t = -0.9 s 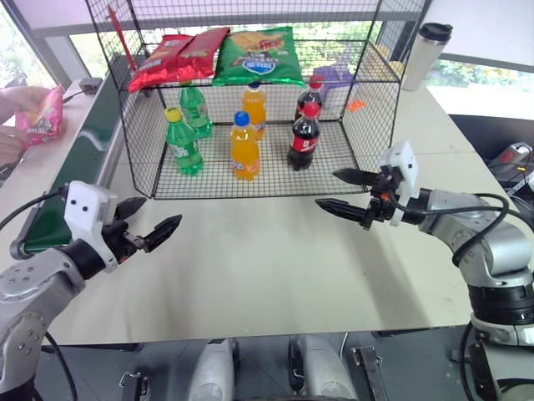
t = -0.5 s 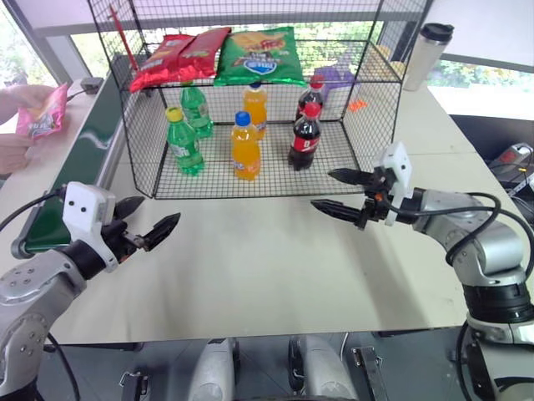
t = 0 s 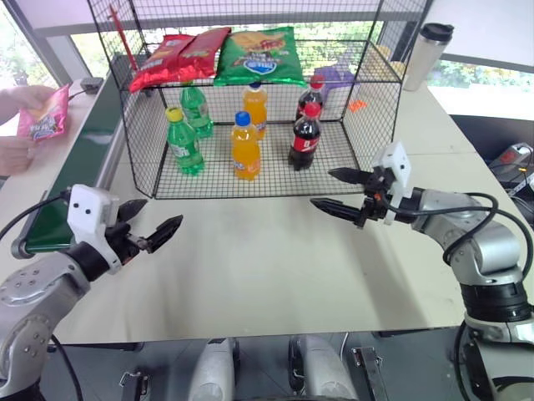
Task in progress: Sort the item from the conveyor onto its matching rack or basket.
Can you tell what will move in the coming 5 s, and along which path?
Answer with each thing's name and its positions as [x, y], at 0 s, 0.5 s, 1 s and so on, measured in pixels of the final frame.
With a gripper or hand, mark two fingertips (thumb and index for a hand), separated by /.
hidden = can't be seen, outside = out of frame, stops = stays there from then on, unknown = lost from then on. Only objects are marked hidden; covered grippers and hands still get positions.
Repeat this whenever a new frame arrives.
pink chip bag: [44, 115] [70, 100] [97, 84] [117, 82] [102, 108] [88, 134] [75, 162] [63, 185] [58, 182] [8, 122] [101, 106]
left gripper: [148, 200]/[184, 216] [149, 199]/[184, 215] [149, 198]/[185, 214] [150, 197]/[187, 213] [80, 188]/[93, 205] [10, 180]/[0, 196] [32, 176]/[24, 194] [46, 187]/[44, 196] [46, 190]/[47, 195] [0, 104]/[0, 109] [80, 69]/[84, 74]
right gripper: [328, 172]/[310, 200] [326, 172]/[308, 200] [325, 172]/[307, 201] [324, 172]/[305, 201] [300, 166]/[287, 201] [277, 160]/[269, 201] [279, 160]/[270, 200] [283, 159]/[273, 199] [284, 156]/[272, 196] [294, 125]/[280, 155] [274, 136]/[262, 167]
hand on the left: [33, 143]/[32, 156] [55, 122]/[54, 133] [77, 100]/[76, 110] [97, 88]/[99, 98] outside outside outside outside outside outside outside
hand on the right: [43, 106]/[57, 93] [68, 89]/[80, 78] [94, 71]/[104, 64] [118, 61]/[126, 57] outside outside outside outside outside outside outside

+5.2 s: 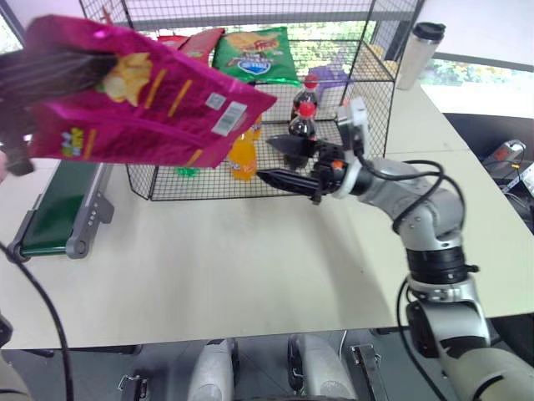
pink chip bag: [138, 99] [169, 92] [168, 86] [168, 83] [171, 88] [190, 94] [220, 93] [357, 67] [365, 33] [334, 37] [322, 46]
left gripper: [112, 55]/[118, 60] [150, 52]/[156, 54] [147, 42]/[153, 45] [146, 36]/[152, 39] [144, 32]/[149, 35] [160, 40]/[166, 44] [148, 48]/[160, 56] [138, 81]/[162, 98] [201, 116]/[227, 130] [202, 126]/[229, 139] [201, 129]/[229, 141]
right gripper: [266, 140]/[255, 172] [234, 123]/[224, 155] [242, 127]/[230, 155] [240, 123]/[226, 149] [257, 126]/[241, 150] [234, 111]/[218, 131] [252, 112]/[247, 117] [375, 77]/[370, 81] [378, 36]/[374, 40] [337, 35]/[331, 43] [337, 38]/[316, 61]

